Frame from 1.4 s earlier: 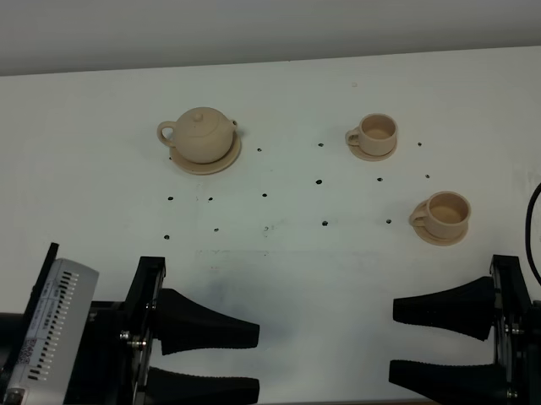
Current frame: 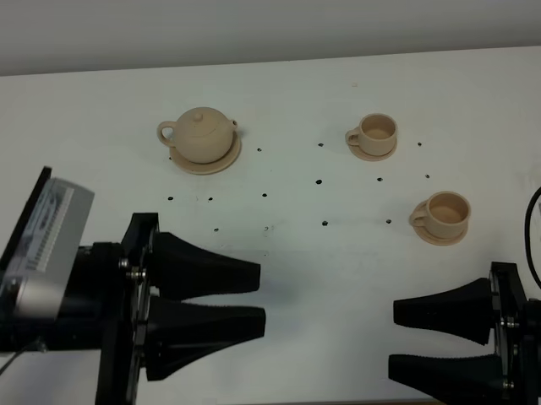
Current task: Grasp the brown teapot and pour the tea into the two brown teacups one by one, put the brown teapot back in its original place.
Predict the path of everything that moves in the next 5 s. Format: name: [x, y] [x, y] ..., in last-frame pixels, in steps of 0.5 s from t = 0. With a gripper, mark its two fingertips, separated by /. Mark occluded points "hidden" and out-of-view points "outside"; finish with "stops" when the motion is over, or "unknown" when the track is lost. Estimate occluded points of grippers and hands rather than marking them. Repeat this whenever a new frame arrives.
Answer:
left gripper: [260, 277]/[265, 322] [219, 257]/[232, 294] [178, 237]/[200, 266] [161, 224]/[187, 251] [161, 219]/[188, 245] [161, 214]/[188, 240] [161, 208]/[188, 233] [160, 202]/[188, 227] [174, 183]/[202, 211] [200, 155]/[227, 186] [225, 127]/[252, 161]

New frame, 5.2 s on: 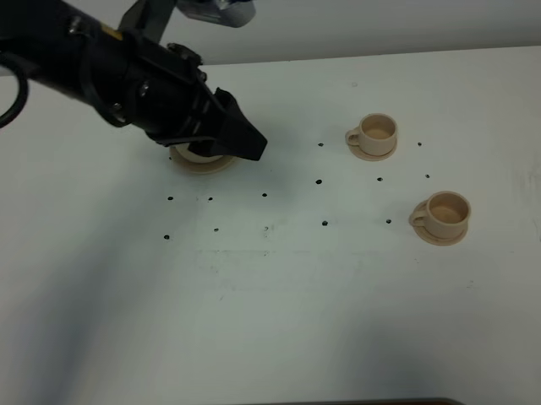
left gripper: [238, 114]/[264, 149] [222, 113]/[237, 143] [206, 113]/[211, 137] [190, 112]/[186, 132] [173, 112]/[169, 131] [157, 108]/[153, 127] [158, 110]/[154, 128] [172, 123]/[168, 141] [175, 130]/[171, 149] [171, 137]/[172, 154] [165, 143]/[174, 157]

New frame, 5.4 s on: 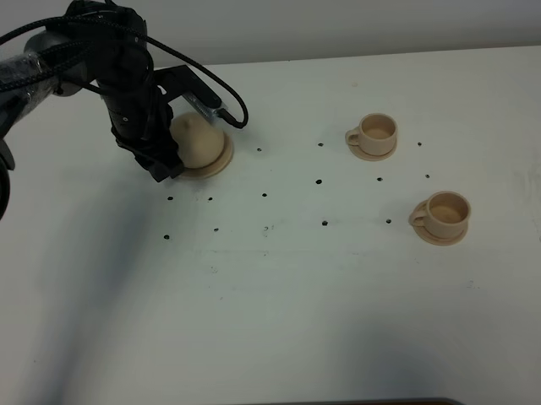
brown teapot: [194, 140] [194, 140] [194, 140] [194, 140] [194, 140] [194, 139] [196, 135] [198, 130] [225, 123] [302, 125] [369, 150]
left gripper: [161, 147]/[174, 159] [160, 150]/[177, 160] [162, 153]/[174, 161] [164, 156]/[171, 160] [165, 156]/[171, 160] [165, 157]/[171, 161] [166, 153]/[172, 157] [167, 148]/[173, 152] [192, 139]/[198, 144] [266, 133]/[271, 140] [331, 152]/[333, 159]

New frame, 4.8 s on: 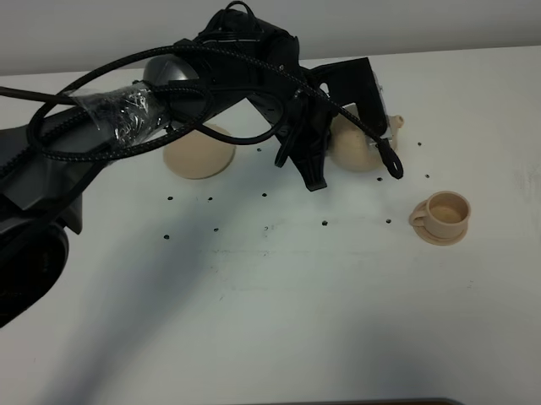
brown teapot: [357, 142] [387, 164] [390, 169] [400, 172] [402, 172] [404, 171] [406, 168] [409, 164] [412, 160] stops
left gripper: [320, 146]/[322, 154] [348, 161]/[349, 168] [351, 163]/[351, 170] [363, 163]/[362, 170] [367, 159]/[365, 166] [371, 155]/[367, 161] [375, 149]/[371, 155] [379, 143]/[374, 149] [382, 138]/[377, 144] [384, 136]/[379, 142] [388, 134]/[382, 139]

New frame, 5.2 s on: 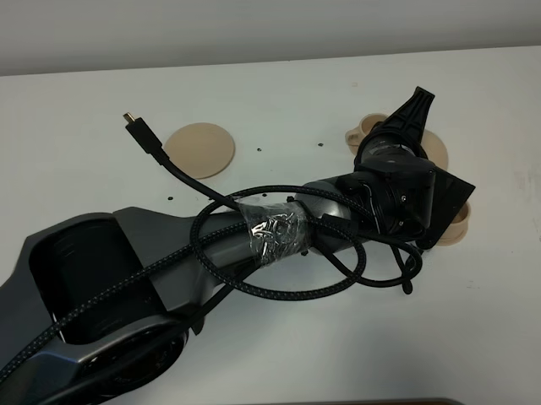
brown teapot: [416, 158] [429, 156] [427, 155] [425, 155] [426, 152] [429, 148] [430, 146] [430, 145] [421, 155] [411, 177] [401, 202]
left gripper: [389, 132]/[384, 138] [402, 129]/[397, 135] [403, 126]/[397, 131] [403, 124]/[397, 128] [404, 119]/[398, 123] [409, 112]/[403, 116] [411, 109]/[405, 113] [411, 109]/[405, 113] [399, 122]/[393, 127] [384, 154]/[380, 159] [368, 191]/[367, 197]

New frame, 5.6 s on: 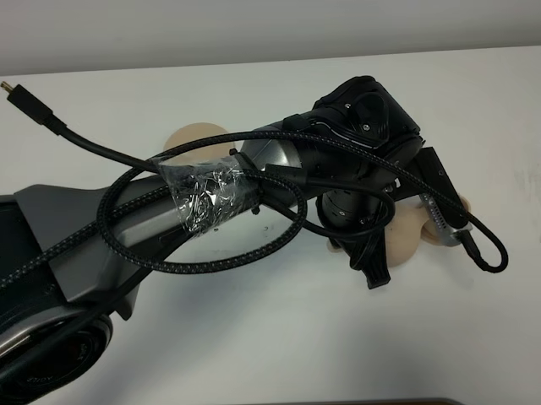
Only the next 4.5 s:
brown teapot: [389, 235] [378, 206] [333, 139] [324, 103] [332, 94] [341, 90] [341, 94] [342, 90] [344, 86] [345, 84]
left gripper: [347, 239]/[349, 246] [339, 209]/[341, 217] [295, 142]/[298, 150] [287, 102]/[288, 110] [297, 86]/[297, 93] [309, 73]/[306, 80] [313, 71]/[309, 77] [316, 64]/[312, 70] [320, 57]/[315, 62] [322, 53]/[317, 58]

